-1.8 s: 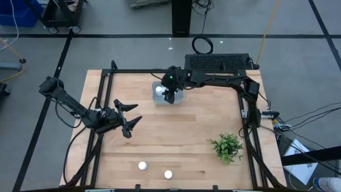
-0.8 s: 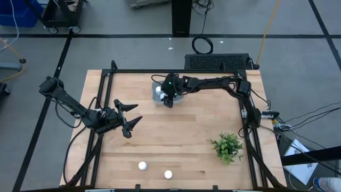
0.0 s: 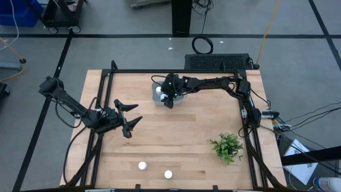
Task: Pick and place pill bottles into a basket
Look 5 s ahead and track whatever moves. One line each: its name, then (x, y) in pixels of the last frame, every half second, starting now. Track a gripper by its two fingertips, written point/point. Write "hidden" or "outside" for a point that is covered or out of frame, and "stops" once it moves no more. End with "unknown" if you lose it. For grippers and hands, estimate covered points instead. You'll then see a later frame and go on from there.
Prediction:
robot's left gripper: (138, 105)/(142, 116) (138, 105)/(142, 116) (138, 105)/(142, 116) (138, 106)/(142, 117) (139, 107)/(143, 118) (142, 113)/(144, 125) (143, 119)/(143, 131) (144, 123)/(144, 135) (145, 133)/(146, 145) (144, 146)/(145, 158) (145, 153)/(146, 165)
robot's right gripper: (161, 100)/(163, 95) (160, 101)/(162, 95) (160, 100)/(161, 93) (158, 102)/(159, 93) (161, 115)/(160, 105) (172, 144)/(167, 133) (198, 144)/(193, 133) (219, 154)/(211, 142) (224, 157)/(215, 145) stops

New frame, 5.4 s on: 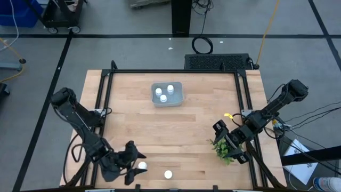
white pill bottle: (143, 166) (143, 166) (143, 166) (143, 166) (143, 166) (143, 166) (143, 166) (143, 166) (143, 165) (145, 165) (147, 160)
robot's left gripper: (147, 158)/(148, 170) (146, 167)/(145, 180) (144, 169)/(145, 182) (140, 162)/(142, 174) (140, 159)/(143, 170) (140, 159)/(143, 170) (142, 159)/(145, 170) (142, 159)/(145, 169) (144, 161)/(146, 166) (147, 160)/(149, 166) (148, 156)/(150, 162)

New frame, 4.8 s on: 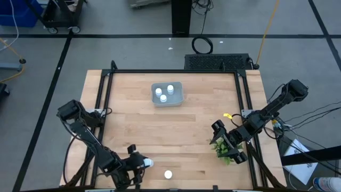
white pill bottle: (147, 163) (146, 155) (145, 137) (150, 120) (158, 105) (161, 91) (165, 85) (169, 86) (172, 88) (174, 90) (175, 91)
robot's left gripper: (148, 159)/(150, 165) (146, 150)/(147, 158) (144, 134)/(147, 141) (148, 116)/(152, 123) (157, 100)/(159, 107) (161, 86)/(164, 92) (164, 77)/(166, 82) (172, 83)/(174, 88) (173, 84)/(175, 88) (177, 87)/(179, 91) (176, 88)/(178, 92)

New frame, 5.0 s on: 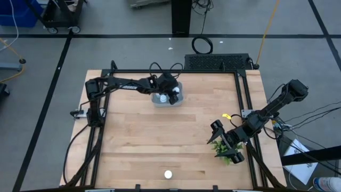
robot's left gripper: (176, 88)/(178, 92) (176, 88)/(178, 93) (176, 88)/(178, 93) (175, 88)/(178, 94) (175, 85)/(178, 92) (170, 81)/(173, 92) (160, 94)/(160, 107) (151, 118)/(147, 132) (148, 130)/(146, 144) (139, 128)/(137, 140) (136, 124)/(133, 136)
robot's right gripper: (215, 156)/(208, 144) (215, 156)/(208, 144) (215, 156)/(208, 144) (215, 156)/(208, 144) (215, 156)/(208, 144) (215, 156)/(208, 144) (215, 156)/(208, 144) (215, 156)/(208, 144) (214, 156)/(207, 144) (208, 151)/(203, 139) (192, 160)/(188, 148)

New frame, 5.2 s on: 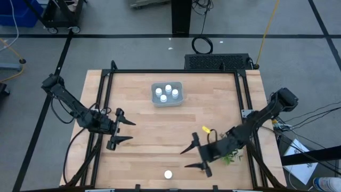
robot's right gripper: (185, 166)/(181, 153) (174, 172)/(171, 160) (169, 175)/(166, 161) (169, 179)/(165, 165) (169, 182)/(165, 168) (168, 182)/(164, 168) (168, 181)/(165, 168) (168, 180)/(165, 169) (168, 176)/(166, 170) (168, 178)/(166, 172) (165, 175)/(164, 169)

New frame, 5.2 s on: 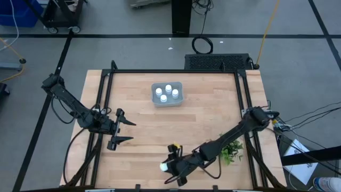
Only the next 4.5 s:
white pill bottle: (165, 166) (177, 158) (190, 149) (199, 150) (207, 157) (215, 164) (209, 145) (204, 126) (199, 107) (191, 111)
robot's right gripper: (165, 171)/(163, 164) (170, 158)/(170, 151) (188, 145)/(187, 138) (214, 155)/(209, 149) (245, 173)/(237, 171) (223, 164)/(217, 159) (199, 137)/(198, 131) (200, 109)/(204, 104) (199, 110)/(203, 105) (195, 119)/(196, 113)

